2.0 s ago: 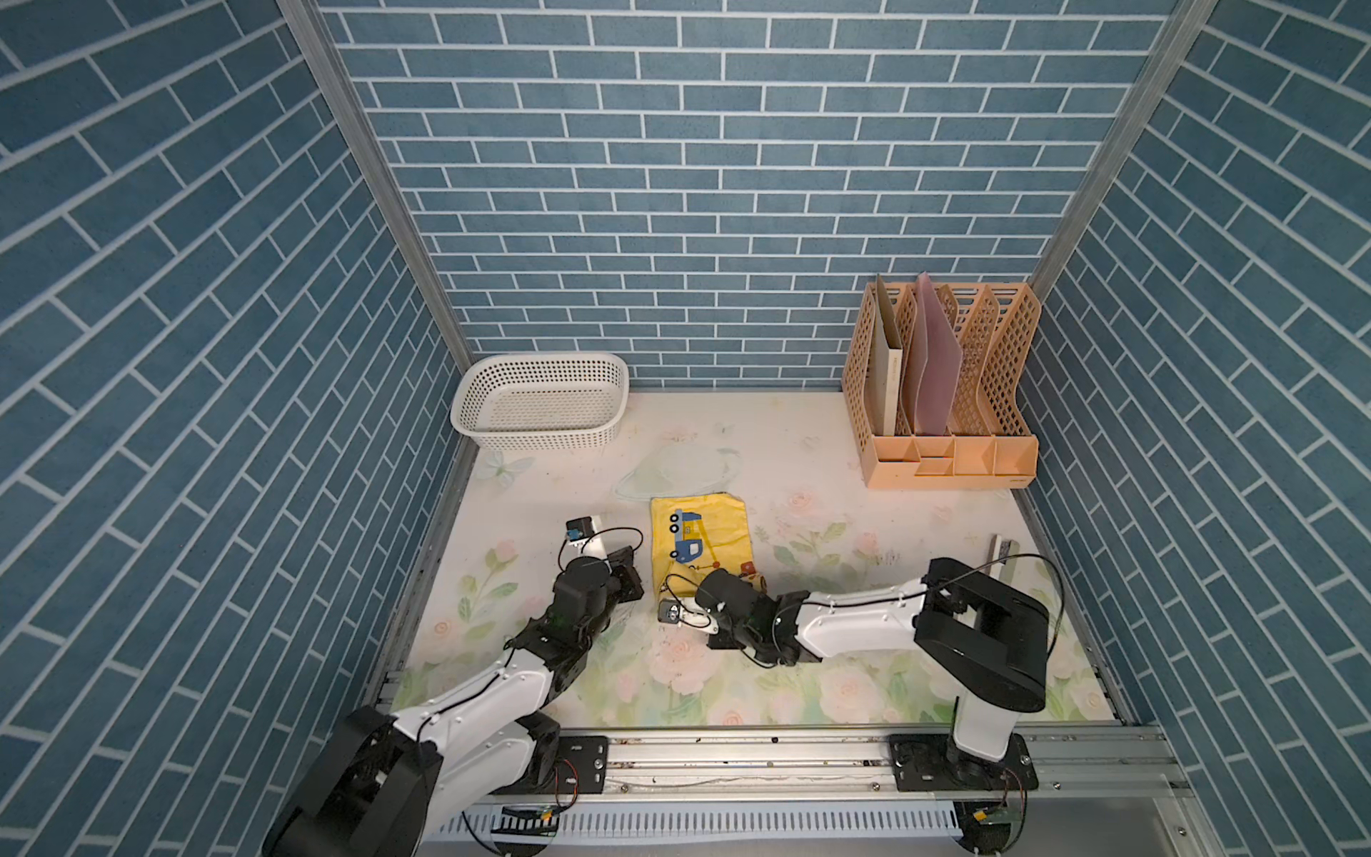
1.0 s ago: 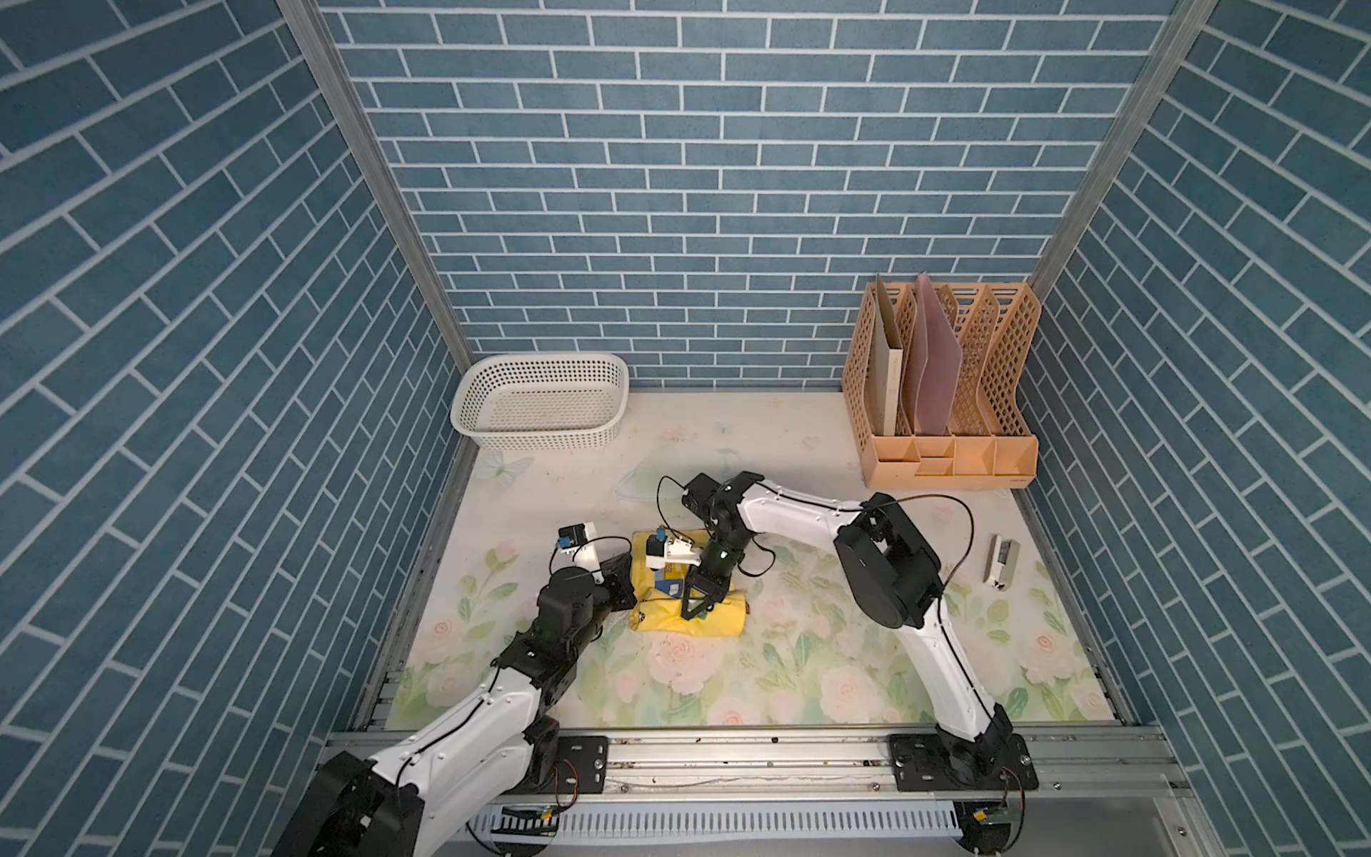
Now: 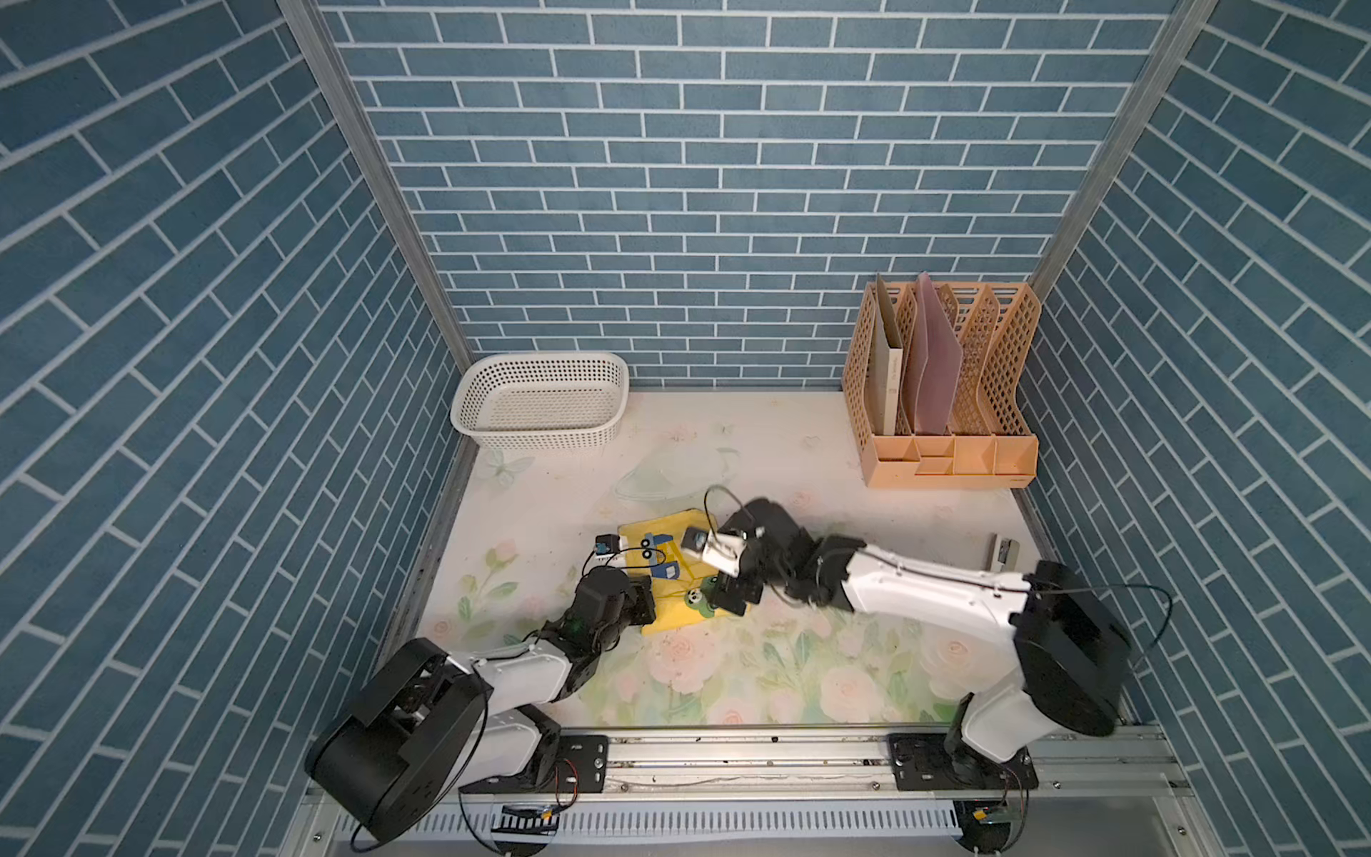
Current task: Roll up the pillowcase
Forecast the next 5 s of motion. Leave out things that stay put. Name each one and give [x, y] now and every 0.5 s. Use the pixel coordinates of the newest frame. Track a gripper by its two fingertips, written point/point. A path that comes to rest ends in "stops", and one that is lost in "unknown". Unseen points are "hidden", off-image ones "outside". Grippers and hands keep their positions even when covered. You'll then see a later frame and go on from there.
yellow printed pillowcase: [675, 570] [683, 570] [675, 559] [665, 584] [673, 588] [678, 585] [678, 585] [677, 585] [685, 579] [701, 569] [706, 578]
robot's left gripper: [649, 580]/[649, 580] [645, 573]/[646, 573] [618, 550]/[619, 550] [622, 547]/[623, 547] [614, 564]/[615, 564] [640, 545]/[641, 545] [648, 536]/[648, 536] [619, 551]/[620, 551] [628, 574]/[629, 574] [659, 534]/[660, 534] [659, 532]/[660, 532]
robot's right gripper: [702, 593]/[719, 536] [697, 634]/[703, 583] [690, 596]/[690, 593] [683, 613]/[683, 610] [711, 617]/[711, 614] [713, 618]/[713, 615] [705, 621]/[706, 617] [706, 622]/[706, 619] [707, 618]/[707, 615] [714, 603]/[715, 600] [702, 591]/[702, 588]

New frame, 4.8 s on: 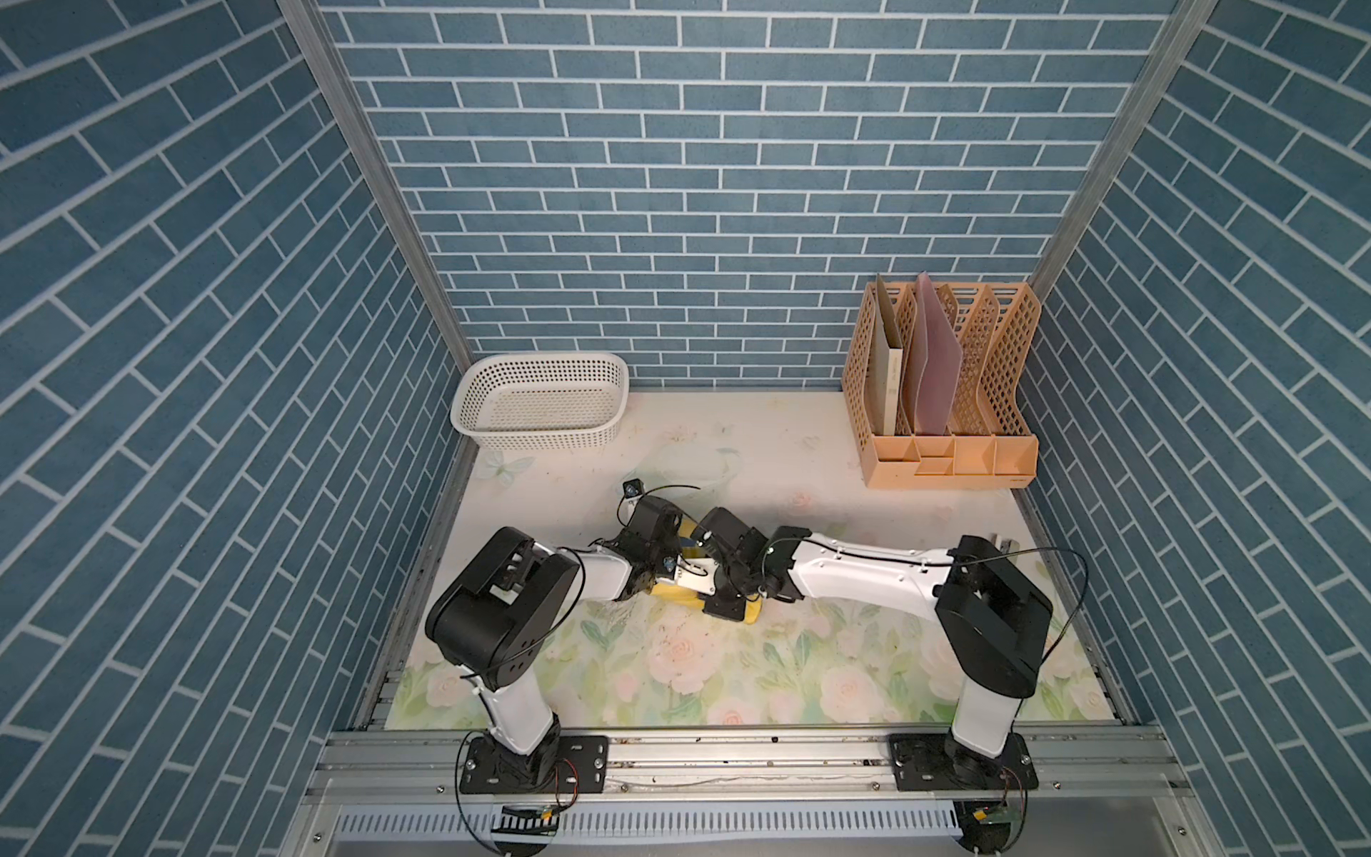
yellow printed pillowcase: [707, 576] [705, 583] [698, 581] [691, 580] [688, 578] [689, 577] [693, 578] [687, 581] [680, 581] [675, 577] [671, 574]
robot's left gripper: [660, 533]/[661, 532] [646, 541]/[647, 541] [606, 537]/[607, 537] [602, 546]/[603, 545] [606, 538]/[607, 538] [620, 556]/[646, 553] [634, 554]/[662, 554] [618, 552]/[647, 549] [610, 551]/[611, 551] [593, 543]/[594, 543] [643, 569]/[644, 569]
robot's right gripper: [702, 596]/[702, 593] [708, 595]/[708, 592] [705, 602]/[706, 599] [695, 603]/[695, 601] [693, 601]/[693, 599] [687, 589]/[688, 586] [686, 590]/[690, 581] [698, 596]/[699, 593] [679, 591]/[679, 588] stops

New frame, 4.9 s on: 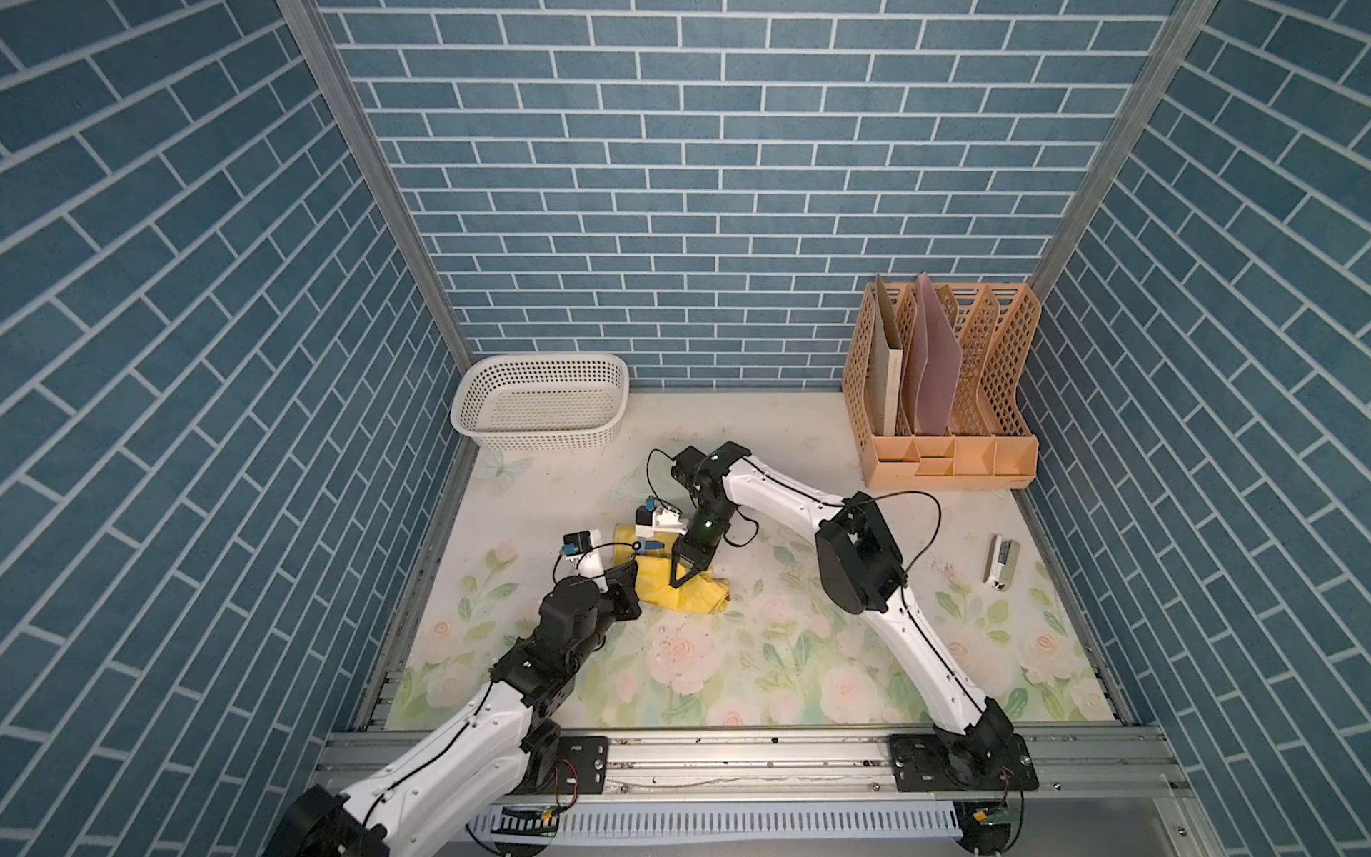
yellow printed pillowcase: [671, 574] [671, 572] [671, 570] [669, 569] [660, 573] [651, 578] [649, 592] [653, 605] [673, 597] [682, 591] [685, 596]
robot's left gripper: [635, 564]/[636, 564] [656, 552]/[657, 552] [645, 561]/[646, 561] [633, 557]/[634, 557] [629, 553]/[630, 553] [574, 520]/[583, 515] [574, 535]/[584, 530] [590, 536]/[598, 533] [601, 559]/[601, 559] [603, 574]/[603, 574] [607, 581]/[608, 581]
robot's right gripper: [673, 586]/[674, 585] [671, 590]/[675, 584] [682, 591]/[693, 553] [691, 630]/[691, 575] [680, 589]/[680, 575] [681, 596]/[681, 592] [663, 576]/[663, 573] [671, 604]/[672, 602] [695, 597]/[697, 595] stops

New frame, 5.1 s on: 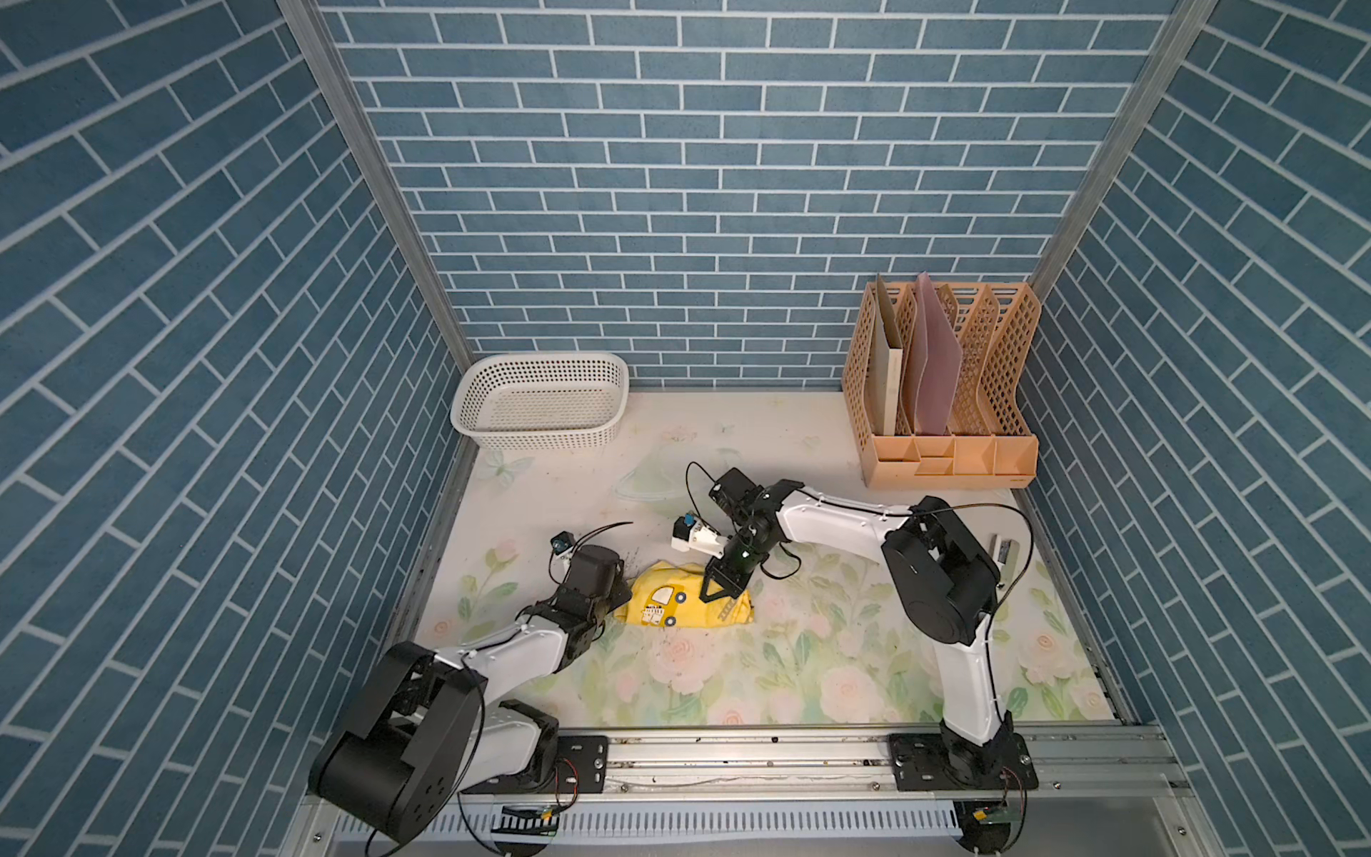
yellow printed pillowcase: [685, 598] [683, 593] [668, 589] [668, 589] [668, 589] [666, 588] [664, 587] [664, 587] [662, 575] [653, 566] [630, 553]
robot's left gripper: [610, 580]/[611, 580] [627, 580]/[627, 580] [602, 577]/[603, 576] [613, 551]/[636, 545] [623, 572]/[672, 567] [662, 561]/[720, 567] [690, 569]/[734, 610] [685, 587]/[727, 624] [673, 567]/[714, 599] [669, 558]/[687, 570] [643, 539]/[646, 541]
robot's right gripper: [703, 600]/[704, 598] [694, 599]/[695, 596] [679, 585]/[680, 583] [680, 586]/[684, 576] [687, 590]/[703, 555] [728, 530]/[761, 493] [820, 481]/[871, 465] [813, 485]/[862, 468] [819, 489]/[866, 471] stops

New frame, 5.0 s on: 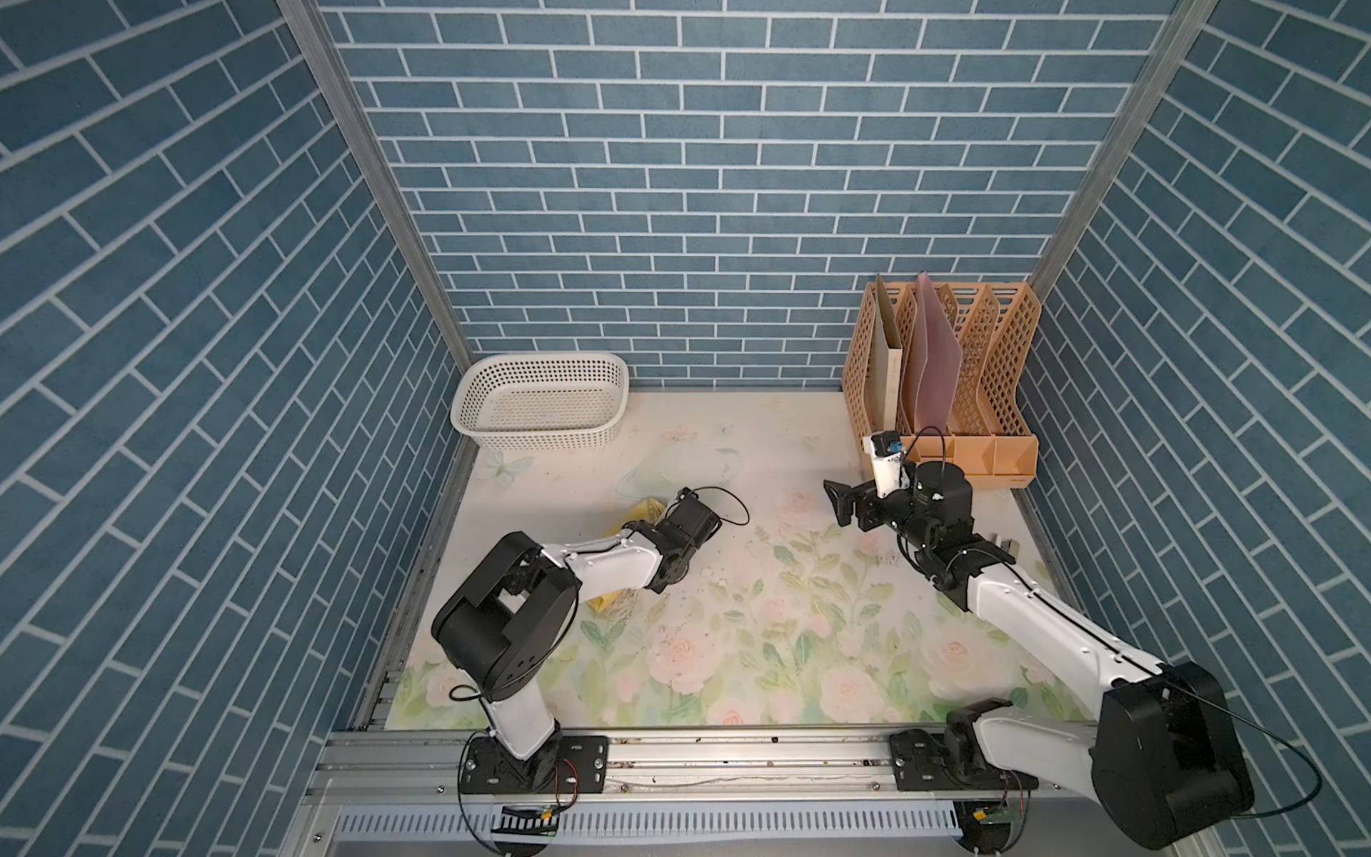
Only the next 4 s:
yellow printed pillowcase: [630, 553] [587, 461] [547, 399] [536, 376] [557, 399] [562, 404] stops
robot's left gripper: [643, 539]/[646, 541] [605, 449]/[608, 451] [558, 331]/[560, 334] [560, 361]/[562, 364] [570, 369]/[586, 404] [554, 336]/[592, 372] [520, 518]/[574, 510] [512, 510]/[568, 497] [522, 506]/[577, 498]
robot's right gripper: [827, 482]/[874, 465] [831, 479]/[879, 462] [833, 477]/[881, 461] [830, 479]/[877, 462] [826, 485]/[872, 468] [837, 456]/[888, 443] [908, 491]/[965, 493] [902, 513]/[958, 512] [900, 502]/[955, 502]

